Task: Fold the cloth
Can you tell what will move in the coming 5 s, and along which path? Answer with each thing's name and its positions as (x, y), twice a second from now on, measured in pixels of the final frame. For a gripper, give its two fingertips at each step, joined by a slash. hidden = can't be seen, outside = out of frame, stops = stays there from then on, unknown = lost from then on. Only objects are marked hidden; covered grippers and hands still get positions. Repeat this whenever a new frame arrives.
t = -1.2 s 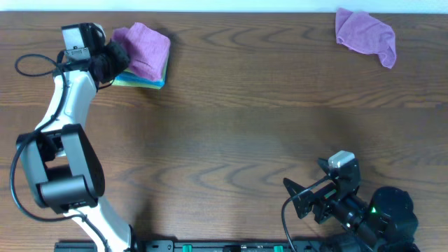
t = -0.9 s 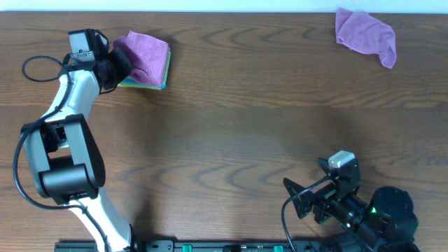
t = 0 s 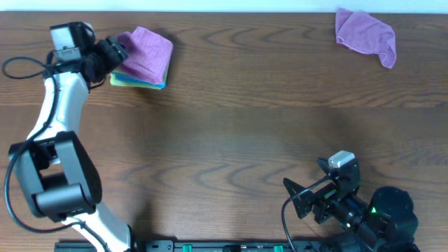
robot's left gripper: (108, 61)/(124, 46) (93, 65)/(110, 49) (106, 76)/(133, 60) (121, 88)/(149, 74) (119, 110)/(152, 106) (123, 157)/(156, 158) (112, 157)/(147, 157) (109, 155)/(144, 154) stops
robot's right gripper: (285, 180)/(316, 161) (285, 180)/(316, 161) (285, 180)/(316, 161) (285, 180)/(316, 161) (285, 180)/(316, 161) (285, 180)/(316, 161) (285, 180)/(316, 161) (285, 180)/(316, 161) (285, 180)/(316, 161) (289, 177)/(322, 162) (300, 170)/(335, 161)

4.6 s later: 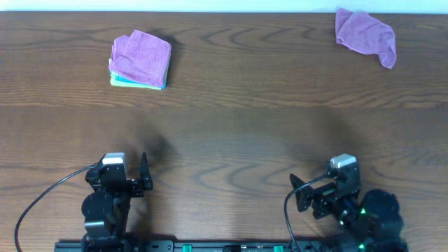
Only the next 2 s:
robot's right gripper: (292, 175)/(325, 163) (303, 169)/(339, 161) (310, 173)/(347, 168) (314, 171)/(350, 170) (314, 171)/(350, 171)

